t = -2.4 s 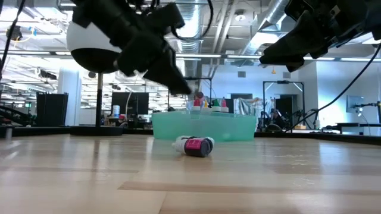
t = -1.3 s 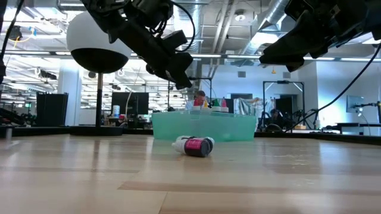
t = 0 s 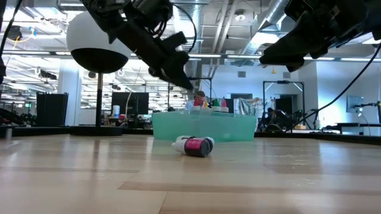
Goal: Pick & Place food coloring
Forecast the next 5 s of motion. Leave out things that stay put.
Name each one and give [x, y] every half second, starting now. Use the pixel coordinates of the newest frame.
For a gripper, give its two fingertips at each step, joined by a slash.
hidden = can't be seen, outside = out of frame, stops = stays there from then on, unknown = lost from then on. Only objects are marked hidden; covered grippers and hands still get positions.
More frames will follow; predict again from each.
robot's left gripper: [189, 88]/[192, 88] [193, 69]/[193, 69] [189, 57]/[188, 57] [193, 55]/[192, 55] stops
robot's right gripper: [264, 55]/[260, 61] [264, 66]/[260, 71] [238, 66]/[236, 71] [244, 64]/[240, 70] [244, 63]/[239, 69] [243, 61]/[238, 67] [240, 55]/[236, 62] [240, 55]/[236, 62] [241, 55]/[236, 62] [241, 55]/[236, 62] [228, 37]/[225, 45]

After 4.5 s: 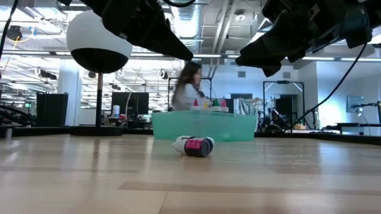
black-labeled food coloring bottle: [204, 143] [204, 143] [204, 143] [204, 143] [204, 143] [204, 143] [204, 143] [204, 143] [204, 143] [227, 144] [250, 145]
robot's left gripper: [192, 58]/[191, 57] [192, 58]/[191, 57] [191, 59]/[190, 59] [190, 61]/[189, 60] [187, 68]/[187, 66] [163, 85]/[157, 84] [143, 95]/[135, 94] [119, 113]/[108, 112] [117, 76]/[109, 73] [116, 70]/[108, 68] [116, 70]/[109, 68]
robot's right gripper: [241, 55]/[236, 62] [228, 37]/[225, 45] [238, 56]/[234, 68] [218, 15]/[213, 30] [224, 55]/[220, 64] [224, 60]/[219, 67] [225, 64]/[220, 70] [213, 79]/[208, 83] [205, 124]/[201, 124] [209, 143]/[204, 142] [218, 131]/[212, 131]

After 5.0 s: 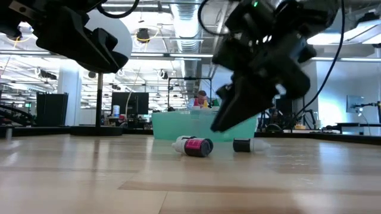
robot's right gripper: [218, 131]/[212, 131] [251, 138]/[246, 139] [255, 137]/[250, 140] [253, 136]/[252, 141] [243, 132]/[247, 138] [244, 136]/[249, 141] [244, 136]/[247, 139] [253, 138]/[247, 138] [259, 138]/[246, 137] [268, 145]/[251, 142] [265, 144]/[252, 142]

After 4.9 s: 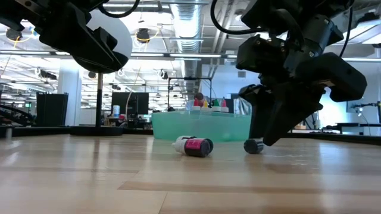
black-labeled food coloring bottle: [254, 146] [254, 146] [254, 146] [253, 146] [252, 146] [251, 146] [237, 126] [212, 93] [196, 93] [195, 109] [198, 112]
robot's right gripper: [265, 144]/[252, 142] [263, 143]/[251, 142] [262, 143]/[251, 141] [262, 143]/[249, 141] [260, 158]/[248, 154] [259, 158]/[251, 156] [251, 145]/[246, 144] [214, 99]/[212, 99] [193, 91]/[195, 92] [192, 114]/[195, 114] [192, 114]/[195, 113]

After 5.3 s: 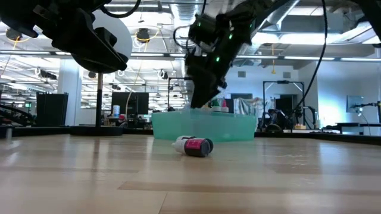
pink-labeled food coloring bottle: [194, 147] [194, 147] [194, 147] [194, 147] [194, 147] [194, 147] [194, 147] [194, 147] [194, 147] [195, 147] [198, 119]
robot's left gripper: [125, 67]/[120, 65] [152, 78]/[146, 77] [184, 112]/[177, 114] [197, 122]/[190, 125] [196, 133]/[189, 136] [195, 136]/[188, 139] [187, 148]/[180, 152] [193, 150]/[186, 154] [192, 151]/[187, 154] stops
robot's right gripper: [192, 108]/[197, 108] [211, 48]/[211, 51] [253, 5]/[250, 10] [299, 21]/[294, 25] [308, 27]/[299, 36] [305, 38]/[295, 46] [303, 33]/[293, 42] [303, 34]/[293, 43] [303, 38]/[293, 47] stops

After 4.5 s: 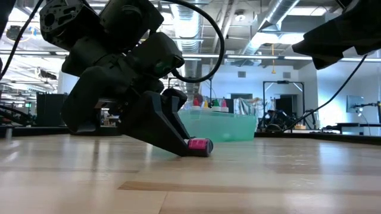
pink-labeled food coloring bottle: [195, 147] [198, 119] [199, 96] [192, 94] [183, 102] hidden hidden hidden hidden hidden hidden
robot's left gripper: [192, 151]/[188, 153] [191, 150]/[188, 151] [196, 93]/[194, 93] [191, 91]/[192, 93] [180, 103]/[182, 105] [177, 102]/[181, 105] [188, 84]/[189, 85] [180, 78]/[172, 77] [161, 94]/[153, 95] [156, 77]/[148, 76] [156, 67]/[148, 66]
robot's right gripper: [304, 41]/[294, 49] [304, 41]/[294, 49] [304, 42]/[294, 50] [304, 42]/[294, 50] [304, 44]/[294, 52] [304, 44]/[294, 52] [287, 54]/[282, 62] [275, 50]/[270, 60] [202, 79]/[205, 88] [186, 109]/[198, 117] [195, 128]/[205, 131]

